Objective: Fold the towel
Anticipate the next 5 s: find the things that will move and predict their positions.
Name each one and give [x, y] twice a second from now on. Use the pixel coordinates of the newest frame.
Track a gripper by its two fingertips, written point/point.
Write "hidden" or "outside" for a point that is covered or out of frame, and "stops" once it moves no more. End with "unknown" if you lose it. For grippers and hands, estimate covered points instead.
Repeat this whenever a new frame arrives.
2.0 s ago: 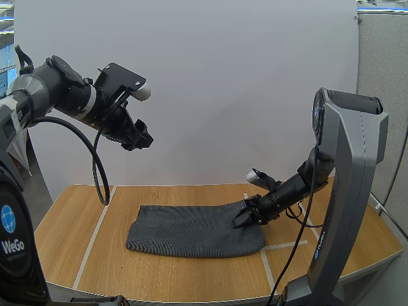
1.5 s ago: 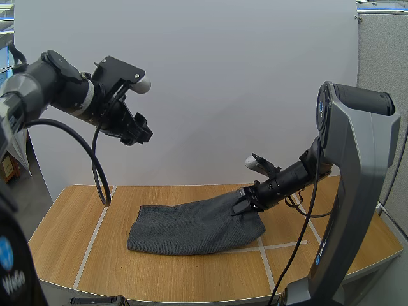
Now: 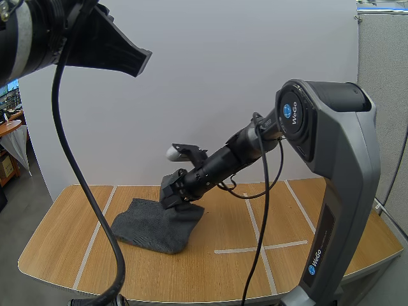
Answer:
dark gray towel: [160, 221] [149, 219] [146, 221] [146, 221] [147, 220] [148, 219] [148, 219] [146, 220] stops
robot's left gripper: [100, 27]/[100, 27] [102, 31]/[102, 31] [104, 41]/[104, 41] [107, 49]/[107, 49] [105, 50]/[105, 50] [104, 48]/[105, 48] [104, 48]/[105, 48] [101, 46]/[101, 46] [100, 44]/[100, 44] [98, 45]/[98, 45] [96, 46]/[96, 46]
robot's right gripper: [168, 202]/[170, 202] [154, 210]/[157, 209] [141, 209]/[148, 208] [128, 191]/[146, 189] [164, 177]/[178, 178] [203, 203]/[203, 203] [206, 219]/[206, 219] [196, 228]/[196, 228] [180, 226]/[180, 226] [158, 223]/[158, 223] [129, 225]/[129, 225]

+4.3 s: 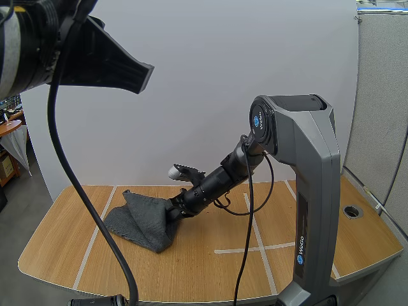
dark gray towel: [143, 221] [143, 221] [143, 221] [143, 221] [143, 221] [142, 221] [140, 221] [139, 221] [138, 220] [167, 224] [195, 226]
robot's left gripper: [98, 45]/[98, 45] [97, 45]/[97, 46] [93, 47]/[93, 47] [91, 48]/[91, 48] [89, 47]/[89, 47] [86, 46]/[86, 46] [85, 46]/[85, 46] [85, 46]/[85, 46] [85, 46]/[85, 46] [87, 51]/[87, 51] [92, 74]/[92, 74]
robot's right gripper: [166, 221]/[166, 221] [141, 226]/[141, 226] [130, 228]/[130, 228] [143, 203]/[143, 203] [186, 213]/[196, 214] [161, 219]/[174, 227] [158, 224]/[172, 229] [166, 217]/[180, 223] [163, 218]/[164, 218] [190, 221]/[191, 221] [217, 223]/[218, 223]

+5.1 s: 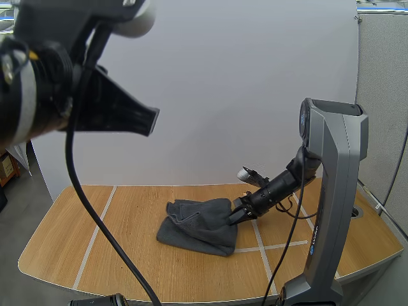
dark gray towel: [201, 226] [211, 226] [212, 226] [212, 226] [212, 226] [212, 226] [212, 226] [212, 226] [211, 227] [210, 228] [207, 229]
robot's left gripper: [93, 76]/[93, 76] [129, 165]/[129, 165] [142, 175]/[142, 175] [155, 176]/[155, 176] [162, 183]/[163, 183] [184, 192]/[202, 206] [190, 219]/[205, 230] [189, 212]/[203, 224] [203, 218]/[215, 233] [203, 228]/[203, 229] [184, 239]/[184, 239]
robot's right gripper: [221, 223]/[222, 223] [243, 225]/[244, 225] [243, 223]/[244, 223] [238, 198]/[253, 199] [239, 187]/[239, 187] [230, 206]/[230, 206] [231, 208]/[231, 208] stops

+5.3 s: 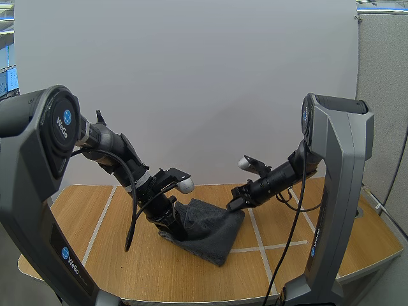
dark gray towel: [203, 229] [203, 229] [202, 229] [201, 228] [205, 222] [209, 221] stops
robot's left gripper: [184, 235]/[184, 235] [186, 231]/[187, 231] [186, 231]/[187, 231] [184, 232]/[188, 234] [179, 228]/[193, 238] [178, 227]/[192, 236] [178, 230]/[193, 238] [177, 217]/[194, 221] [163, 206]/[181, 210] [159, 216]/[177, 220] [173, 241]/[191, 240]
robot's right gripper: [229, 206]/[229, 206] [209, 208]/[209, 208] [196, 220]/[196, 220] [193, 222]/[193, 222] [197, 216]/[197, 216] [226, 206]/[226, 206] [229, 191]/[229, 191] [237, 195]/[248, 195] [237, 206]/[248, 206] [237, 196]/[248, 195] [221, 193]/[232, 190]

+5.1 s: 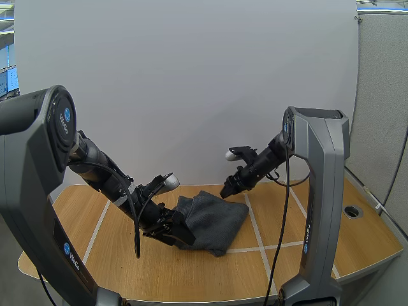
dark gray towel: [209, 223] [209, 223] [209, 223] [209, 223] [208, 223] [208, 223] [210, 225] [203, 231] [202, 237] stops
robot's left gripper: [173, 241]/[191, 240] [173, 240]/[190, 240] [172, 239]/[190, 240] [171, 238]/[189, 239] [168, 236]/[187, 238] [167, 237]/[183, 239] [178, 218]/[178, 218] [178, 207]/[179, 207] [177, 208]/[190, 209] [171, 177]/[186, 181] [161, 174]/[179, 182]
robot's right gripper: [222, 194]/[233, 191] [219, 204]/[228, 202] [222, 192]/[233, 190] [223, 196]/[235, 195] [213, 202]/[226, 201] [216, 209]/[219, 209] [223, 215]/[225, 215] [225, 233]/[227, 233] [215, 236]/[230, 236] [231, 195]/[247, 197] [239, 177]/[244, 178]

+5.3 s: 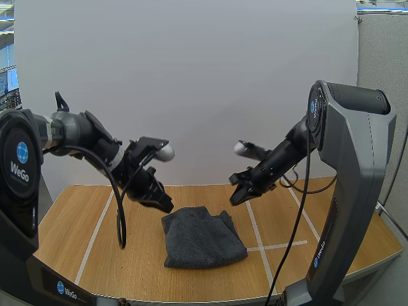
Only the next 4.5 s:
dark gray towel: [201, 239] [202, 239] [202, 240] [203, 240] [216, 231] [223, 225] [217, 226] [203, 233] [197, 236] [198, 235]
robot's left gripper: [168, 196]/[170, 197] [174, 244]/[174, 244] [174, 250]/[174, 250] [175, 256]/[176, 256] [177, 258]/[177, 258] [181, 258]/[181, 258] [185, 222]/[185, 222] [183, 223]/[183, 223] [174, 233]/[174, 233] [178, 245]/[178, 245]
robot's right gripper: [238, 191]/[238, 191] [208, 213]/[208, 213] [207, 220]/[207, 220] [211, 234]/[211, 234] [239, 225]/[239, 225] [240, 207]/[240, 207] [236, 228]/[236, 228] [210, 243]/[210, 243] [209, 238]/[209, 238] [206, 215]/[206, 215]

